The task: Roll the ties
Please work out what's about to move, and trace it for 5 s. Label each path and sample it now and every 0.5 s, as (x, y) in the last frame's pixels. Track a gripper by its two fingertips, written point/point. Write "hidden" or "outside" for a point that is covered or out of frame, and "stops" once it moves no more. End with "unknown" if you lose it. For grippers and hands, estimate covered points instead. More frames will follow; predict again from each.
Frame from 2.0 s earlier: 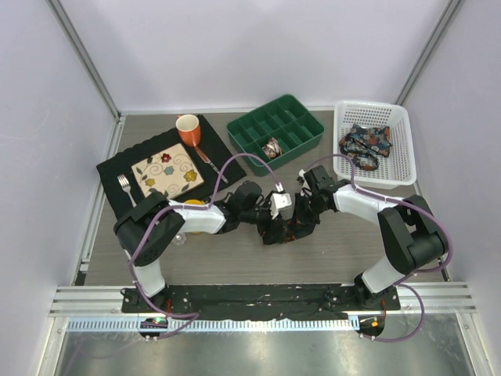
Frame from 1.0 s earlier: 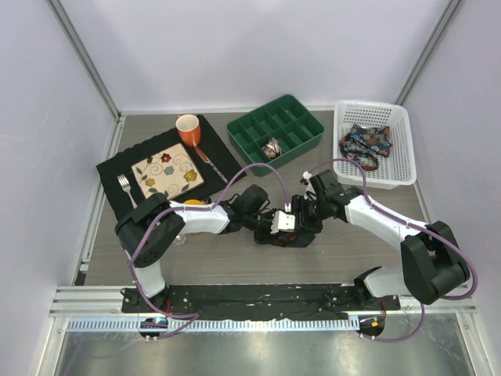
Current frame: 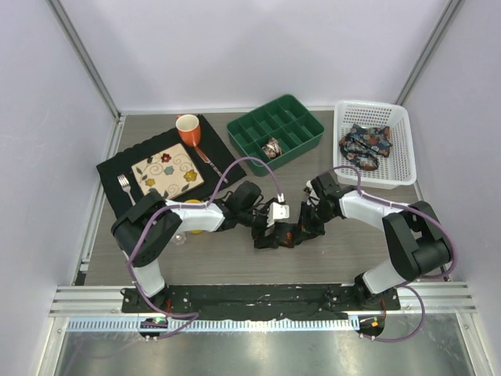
robot's left gripper: (279, 225)/(279, 247) (286, 222)/(284, 244) (284, 233)/(283, 240) (284, 232)/(283, 240) (284, 231)/(283, 239) (284, 231)/(283, 239) (283, 231)/(282, 239) (277, 220)/(278, 244) (283, 222)/(283, 247) (284, 222)/(285, 246) (285, 228)/(286, 239)
robot's right gripper: (294, 241)/(294, 241) (292, 240)/(292, 240) (296, 232)/(306, 236) (293, 225)/(306, 232) (288, 223)/(298, 230) (285, 222)/(296, 232) (288, 227)/(288, 227) (287, 228)/(287, 228) (287, 228)/(288, 228) (287, 225)/(287, 225) (288, 222)/(288, 222)

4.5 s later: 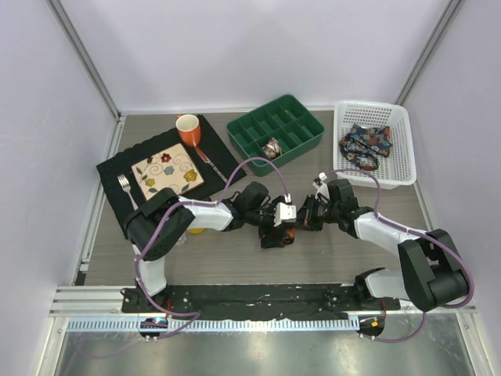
dark tie with orange pattern: (286, 234) (286, 228) (287, 223) (294, 204) (298, 189) (299, 180) (302, 176) (305, 172) (294, 192) (294, 196) (293, 203)
green compartment tray: (276, 134) (276, 134) (276, 134) (276, 134) (276, 134) (276, 134) (276, 138) (284, 173) (285, 186) stops
rolled light patterned tie: (272, 148) (272, 148) (272, 148) (272, 148) (272, 148) (272, 148) (270, 152) (271, 189) (271, 205) stops
robot's left gripper: (284, 222)/(285, 246) (285, 228)/(286, 239) (277, 219)/(281, 242) (249, 202)/(258, 222) (248, 133)/(257, 144) (247, 137)/(254, 147) (251, 148)/(253, 151) (256, 180)/(256, 180) (255, 196)/(255, 196) stops
robot's right gripper: (287, 225)/(288, 225) (288, 222)/(288, 222) (291, 216)/(291, 216) (298, 197)/(298, 197) (302, 181)/(302, 181) (304, 173)/(304, 173) (307, 168)/(307, 169) (310, 162)/(310, 162) (294, 184)/(294, 184) (294, 185)/(295, 185) (294, 193)/(294, 193)

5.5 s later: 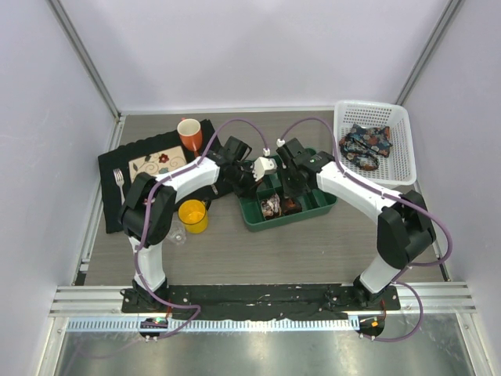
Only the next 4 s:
dark tie with orange pattern: (291, 206) (291, 206) (291, 205) (292, 193) (284, 166) (278, 159) stops
green compartment tray: (286, 189) (285, 189) (285, 189) (287, 180) (279, 156) (276, 149) stops
rolled light patterned tie: (271, 207) (272, 207) (272, 207) (274, 197) (267, 169) (261, 160) stops
robot's left gripper: (256, 198)/(256, 198) (256, 198)/(256, 198) (257, 198)/(257, 198) (258, 187)/(258, 187) (253, 160)/(253, 160) (249, 146)/(249, 151) (243, 118)/(249, 140) (204, 111)/(226, 131) (179, 204)/(204, 212)
robot's right gripper: (288, 196)/(289, 196) (288, 199)/(289, 199) (286, 196)/(293, 195) (281, 173)/(308, 172) (297, 164)/(326, 167) (299, 166)/(328, 169) (303, 167)/(332, 169) (314, 161)/(343, 166) (280, 224)/(307, 220)

